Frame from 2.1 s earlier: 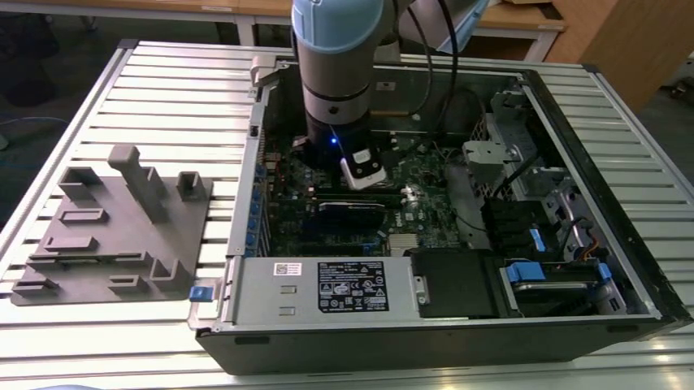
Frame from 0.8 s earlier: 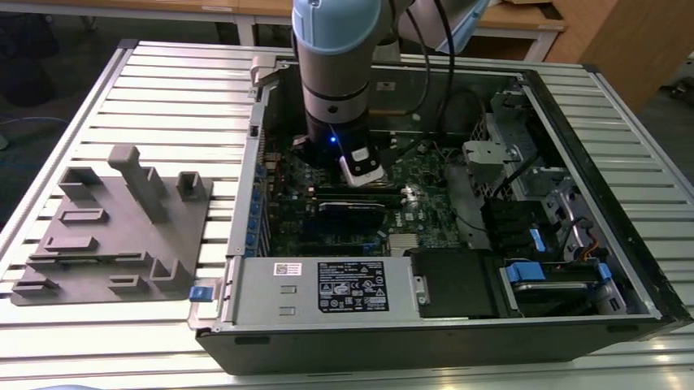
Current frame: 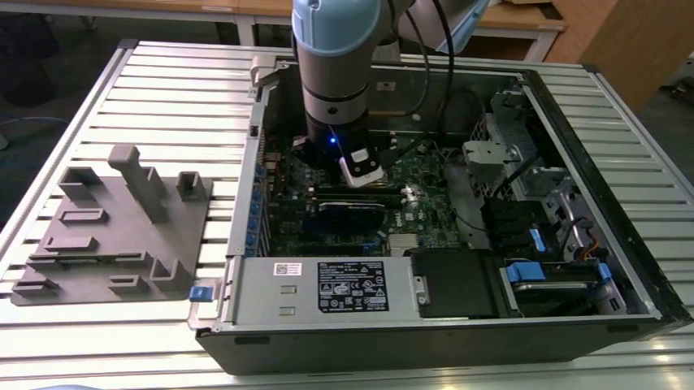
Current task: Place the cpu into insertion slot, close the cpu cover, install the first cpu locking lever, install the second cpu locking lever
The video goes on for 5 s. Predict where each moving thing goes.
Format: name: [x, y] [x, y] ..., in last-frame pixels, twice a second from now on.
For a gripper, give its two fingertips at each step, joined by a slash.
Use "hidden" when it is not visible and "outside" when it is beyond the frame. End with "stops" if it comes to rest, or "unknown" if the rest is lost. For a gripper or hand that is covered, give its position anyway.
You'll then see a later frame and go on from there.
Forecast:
gripper: [338, 186]/[337, 186] [338, 185]/[337, 185] [338, 185]/[337, 185] [338, 187]/[337, 187] [337, 188]/[337, 188] [337, 188]/[337, 188] [337, 186]/[337, 186] [338, 184]/[337, 183] [341, 183]/[340, 183] [350, 183]/[350, 183] [358, 183]/[358, 183]

